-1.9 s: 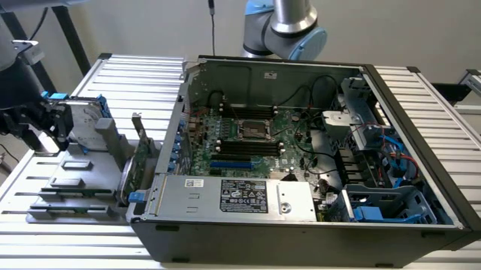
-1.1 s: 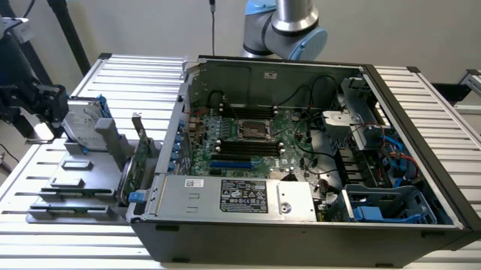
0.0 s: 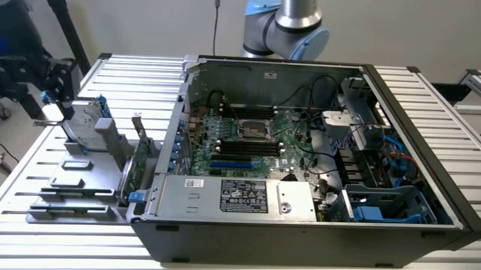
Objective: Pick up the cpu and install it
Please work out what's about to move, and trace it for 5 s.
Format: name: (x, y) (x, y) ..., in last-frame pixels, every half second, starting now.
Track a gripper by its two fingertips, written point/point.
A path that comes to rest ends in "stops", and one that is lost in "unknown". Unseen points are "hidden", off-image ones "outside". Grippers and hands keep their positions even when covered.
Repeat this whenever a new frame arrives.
square silver CPU: (52, 116) (65, 112) (78, 109) (91, 106) (103, 104) (115, 101) (128, 99) (141, 96) (154, 94) (166, 93) (178, 91)
gripper: (70, 116)/(42, 116) (83, 114)/(54, 113) (95, 111)/(67, 110) (108, 108)/(80, 107) (121, 105)/(92, 104) (134, 102)/(105, 102) (146, 100)/(117, 99) (158, 97)/(130, 97) (171, 96)/(143, 95) (183, 94)/(155, 94) (194, 93)/(167, 92)

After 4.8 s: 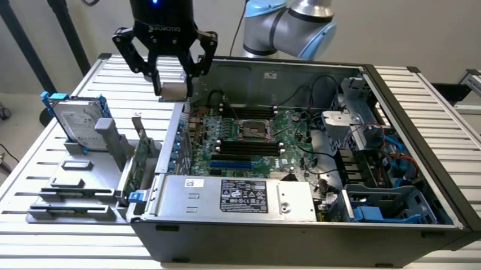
square silver CPU: (174, 92) (185, 89) (196, 86) (205, 83) (218, 82) (230, 82) (242, 84) (252, 86) (260, 87) stops
gripper: (190, 93)/(162, 93) (201, 92)/(174, 91) (211, 88)/(185, 88) (220, 84)/(194, 84) (231, 83)/(206, 82) (243, 85)/(219, 84) (254, 87)/(231, 86) (265, 89)/(243, 88) (270, 91)/(248, 90) stops

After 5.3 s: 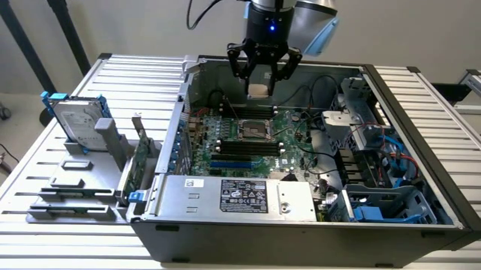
square silver CPU: (258, 92) (258, 94) (259, 96) (261, 97) (261, 97) (261, 98) (260, 98) (260, 99) (259, 100) (258, 102) (258, 104)
gripper: (268, 95)/(247, 94) (267, 97)/(247, 96) (270, 100)/(250, 99) (270, 101)/(250, 100) (270, 101)/(250, 100) (270, 101)/(250, 100) (270, 101)/(250, 100) (269, 102)/(249, 100) (269, 104)/(249, 101) (269, 107)/(250, 102) (268, 109)/(250, 103)

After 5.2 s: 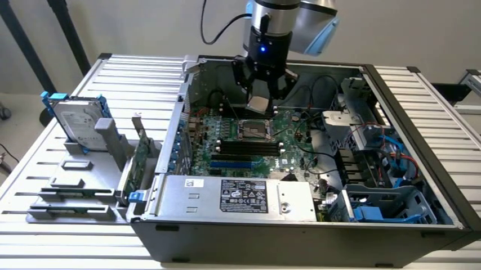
square silver CPU: (258, 105) (257, 107) (257, 108) (257, 109) (257, 111) (256, 112) (256, 113) (256, 115) stops
gripper: (268, 110)/(250, 104) (267, 112)/(250, 105) (267, 114)/(250, 106) (266, 116)/(251, 107) (265, 118)/(251, 108) (265, 119)/(252, 109) (264, 121)/(252, 110) (263, 123)/(253, 112) (262, 125)/(254, 113) stops

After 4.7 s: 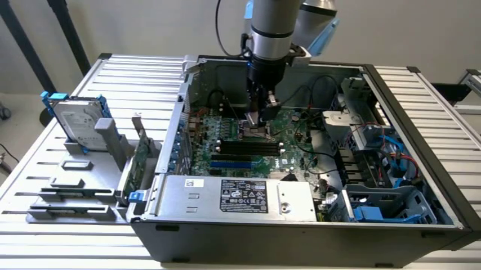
gripper: (261, 127)/(255, 115) (260, 128)/(255, 116) (259, 130)/(256, 117) (258, 131)/(256, 118) (255, 131)/(254, 118) (255, 132)/(254, 119) (255, 133)/(254, 120) stops

